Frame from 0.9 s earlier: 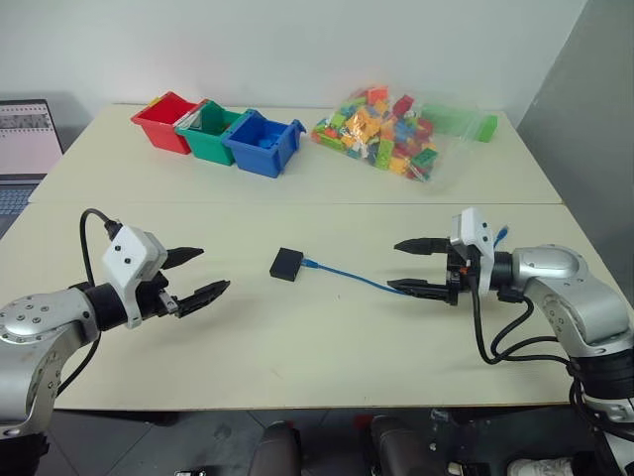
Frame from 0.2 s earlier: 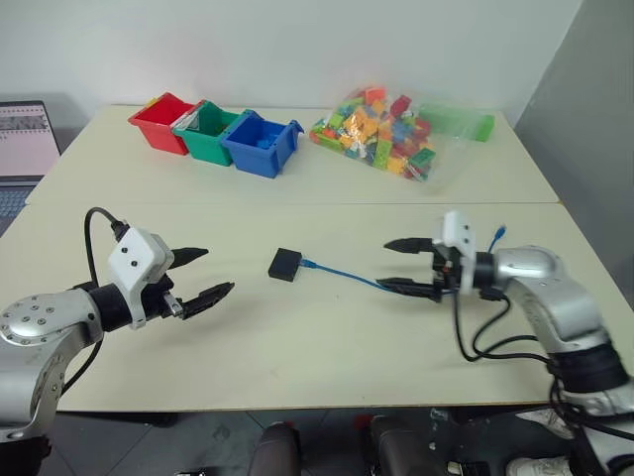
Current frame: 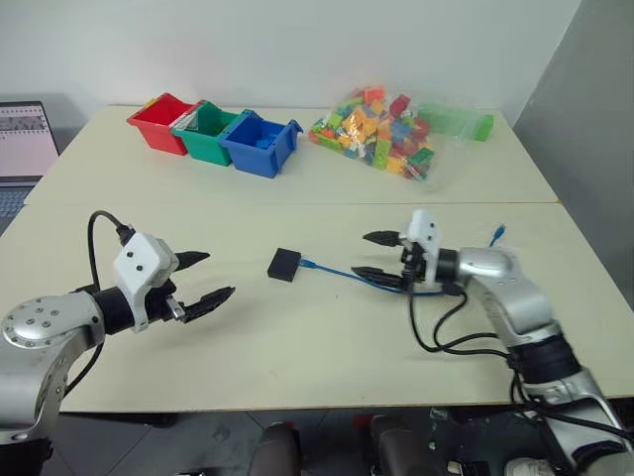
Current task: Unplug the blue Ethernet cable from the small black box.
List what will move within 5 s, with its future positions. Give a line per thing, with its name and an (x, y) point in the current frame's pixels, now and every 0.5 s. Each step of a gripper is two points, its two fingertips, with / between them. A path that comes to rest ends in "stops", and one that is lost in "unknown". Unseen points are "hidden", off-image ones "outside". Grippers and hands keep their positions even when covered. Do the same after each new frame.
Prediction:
small black box: (284, 265) (284, 265) (280, 270) (276, 274) (272, 277) (270, 279) (270, 291) (270, 296) (272, 301) stops
blue Ethernet cable: (411, 273) (411, 272) (409, 271) (406, 269) (404, 268) (402, 268) (402, 274) (401, 278) stops
left gripper: (210, 255)/(236, 288) (220, 283)/(238, 316) (239, 283)/(251, 306) (257, 283)/(264, 296) (270, 281)/(276, 289) (272, 282)/(279, 290) (270, 293)/(277, 302) (271, 299)/(278, 308) (273, 302)/(280, 313) stops
right gripper: (363, 237)/(351, 269) (324, 257)/(311, 283) (314, 257)/(307, 277) (305, 258)/(303, 271) (299, 258)/(300, 268) (297, 257)/(298, 270) (304, 257)/(304, 290) (299, 271)/(296, 300) (298, 278)/(294, 297) (298, 284)/(297, 292) (300, 285)/(299, 292)

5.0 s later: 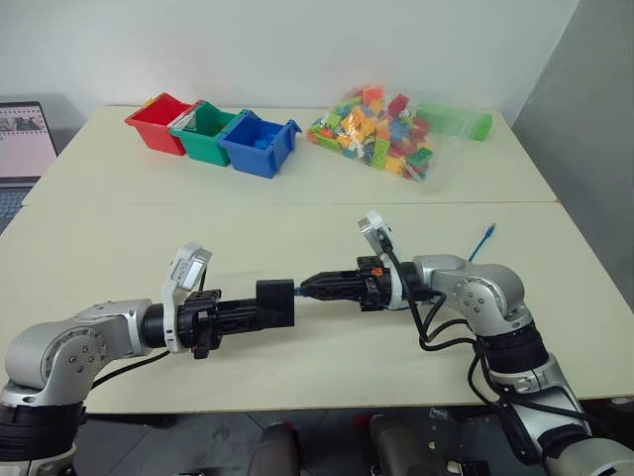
small black box: (275, 303) (278, 303) (280, 303) (281, 302) (272, 297) (260, 293) (248, 263) (224, 222) (219, 227) (214, 232) (211, 235)
blue Ethernet cable: (399, 280) (401, 279) (401, 279) (401, 279) (408, 282) (416, 284) (434, 283) (445, 284) stops
left gripper: (275, 304)/(282, 315) (278, 304)/(285, 316) (280, 304)/(287, 316) (281, 303)/(288, 315) (272, 298)/(279, 310) (261, 294)/(268, 305) (251, 263)/(258, 272) (220, 224)/(232, 233) (189, 241)/(210, 252) (159, 258)/(189, 272) (141, 267)/(174, 286)
right gripper: (300, 285)/(299, 292) (305, 284)/(303, 295) (302, 283)/(299, 294) (302, 283)/(300, 295) (316, 283)/(314, 292) (333, 283)/(331, 288) (366, 248)/(354, 259) (378, 211)/(357, 236) (375, 224)/(358, 253) (371, 238)/(359, 270) (376, 245)/(369, 280)

